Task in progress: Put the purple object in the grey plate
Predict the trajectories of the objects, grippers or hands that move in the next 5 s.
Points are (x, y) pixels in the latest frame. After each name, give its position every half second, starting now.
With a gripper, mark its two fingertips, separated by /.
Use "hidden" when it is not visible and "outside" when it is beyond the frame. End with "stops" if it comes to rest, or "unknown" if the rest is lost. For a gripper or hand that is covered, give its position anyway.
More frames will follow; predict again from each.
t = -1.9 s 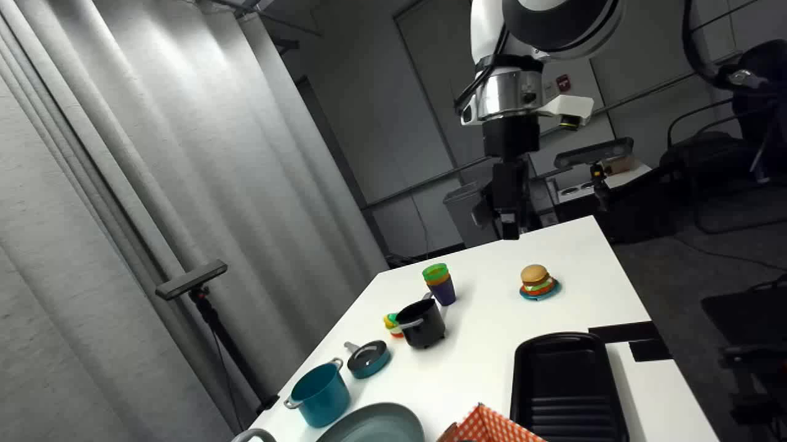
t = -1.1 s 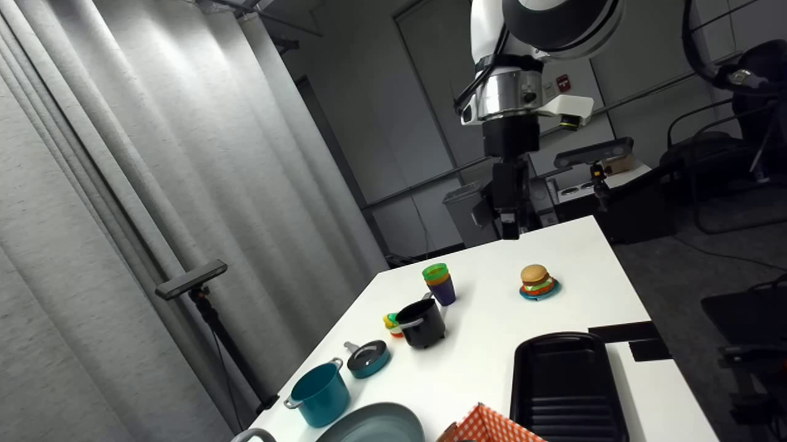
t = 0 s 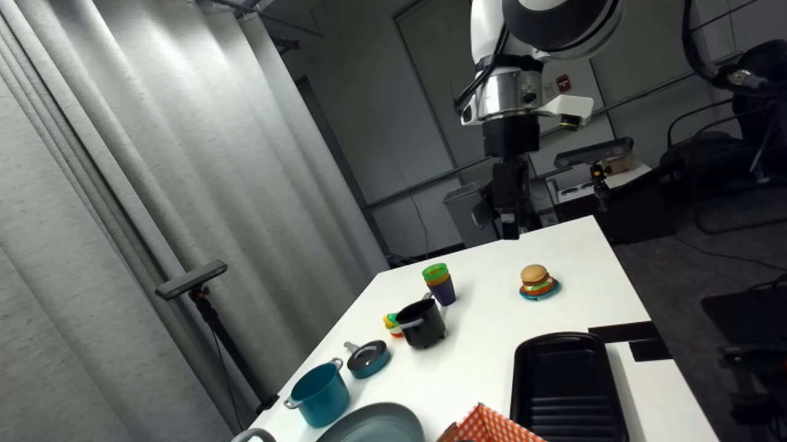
gripper: (523, 226)/(513, 239) (522, 228)/(514, 240) (540, 239)/(536, 254) (558, 255)/(561, 275) (570, 285)/(588, 312) (586, 330)/(626, 368) (581, 364)/(637, 409) (570, 387)/(632, 436) (570, 388)/(632, 436) (555, 393)/outside (528, 441)/outside

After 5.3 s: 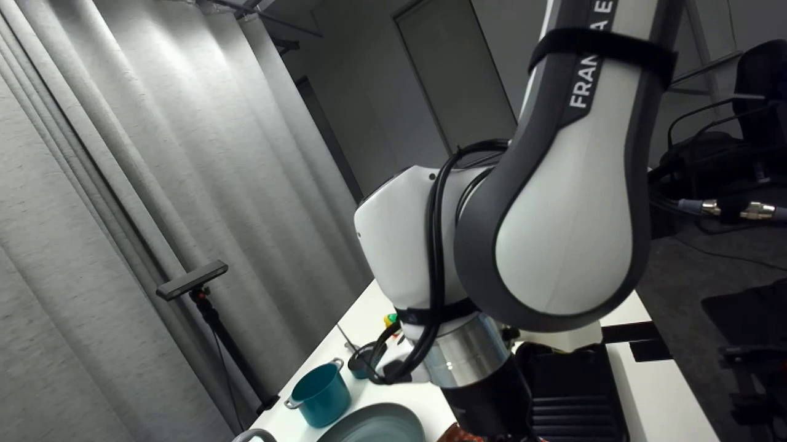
purple plush toy: hidden hidden hidden hidden hidden hidden hidden (379, 372) (374, 382) (364, 402) (354, 415)
red checkered basket: (480, 431) (470, 435) (470, 435) (470, 435) (469, 434) stops
gripper: outside outside outside outside outside outside outside (389, 402)/(393, 411) (385, 356)/(388, 364) (373, 390)/(375, 399) (358, 405)/(360, 418)

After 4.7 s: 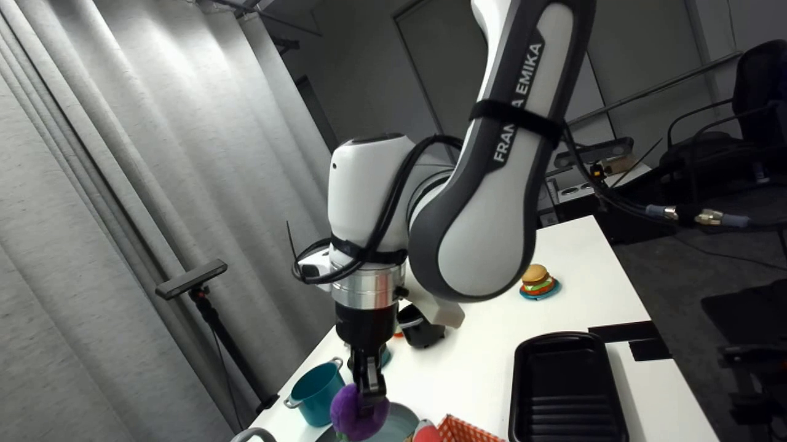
gripper: (364, 404)/(366, 414) (351, 396)/(354, 424) (343, 384)/(348, 439) (334, 379)/(338, 433) (330, 361)/(332, 414) (340, 335)/(342, 385) (385, 313)/(392, 358) (424, 295)/(434, 337) (447, 288)/(458, 329) stops

